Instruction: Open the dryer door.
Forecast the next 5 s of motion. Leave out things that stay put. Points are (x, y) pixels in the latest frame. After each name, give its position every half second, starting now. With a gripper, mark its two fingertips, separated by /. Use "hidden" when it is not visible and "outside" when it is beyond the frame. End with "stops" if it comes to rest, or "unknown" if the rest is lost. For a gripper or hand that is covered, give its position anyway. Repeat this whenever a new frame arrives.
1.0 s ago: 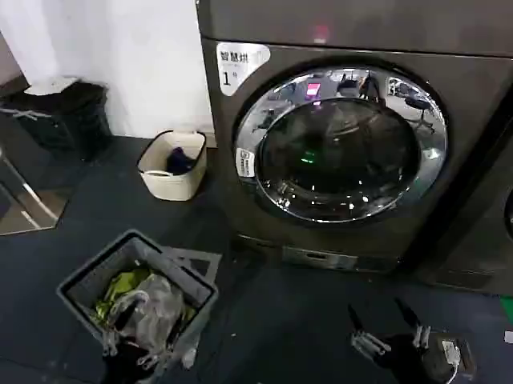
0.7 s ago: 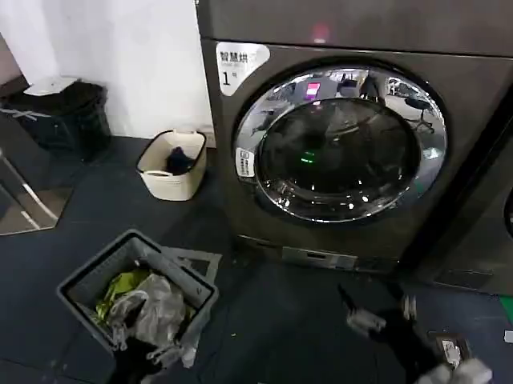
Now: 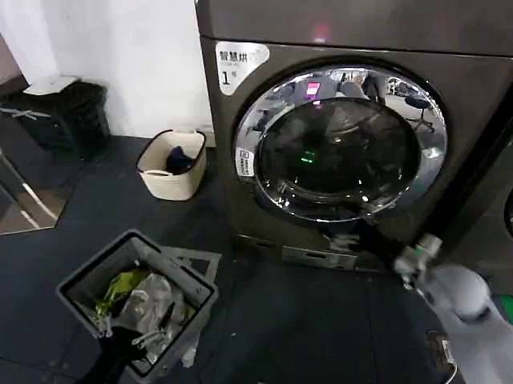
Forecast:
round chrome and glass dryer door: (341, 145) (341, 145) (341, 145) (344, 159) (348, 174) (352, 189) (357, 196) (360, 200) (393, 222) (445, 250) (490, 256)
left gripper: (129, 294)/(173, 302) (132, 290)/(178, 298) (143, 290)/(184, 302) (152, 257)/(188, 271) (161, 224)/(191, 239) (171, 191)/(195, 207) (219, 193)/(244, 215) (269, 202)/(290, 238) (322, 229)/(338, 273) (378, 248)/(397, 293) (427, 254)/(455, 300)
right gripper: (310, 225)/(340, 203) (265, 203)/(294, 178) (239, 186)/(268, 162) (250, 225)/(271, 186) (261, 264)/(274, 210) (273, 303)/(277, 234) (370, 285)/(383, 227) outside outside outside outside

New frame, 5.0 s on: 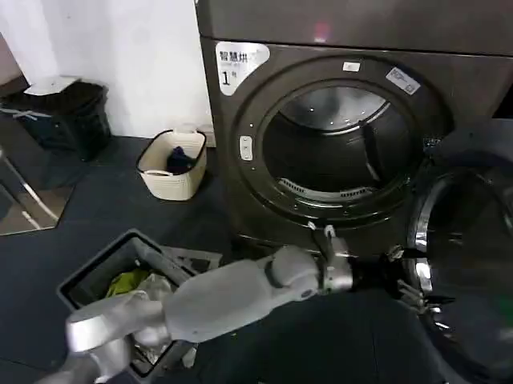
round chrome and glass dryer door: (490, 256) (505, 254) stops
left gripper: (427, 254)/(455, 300) (448, 246)/(475, 291) (435, 228)/(461, 271) (391, 213)/(417, 252) (327, 214)/(352, 254) (239, 233)/(259, 270) (162, 258)/(174, 297) (126, 271)/(130, 311) (121, 272)/(125, 312) (113, 274)/(118, 313) (109, 274)/(113, 312)

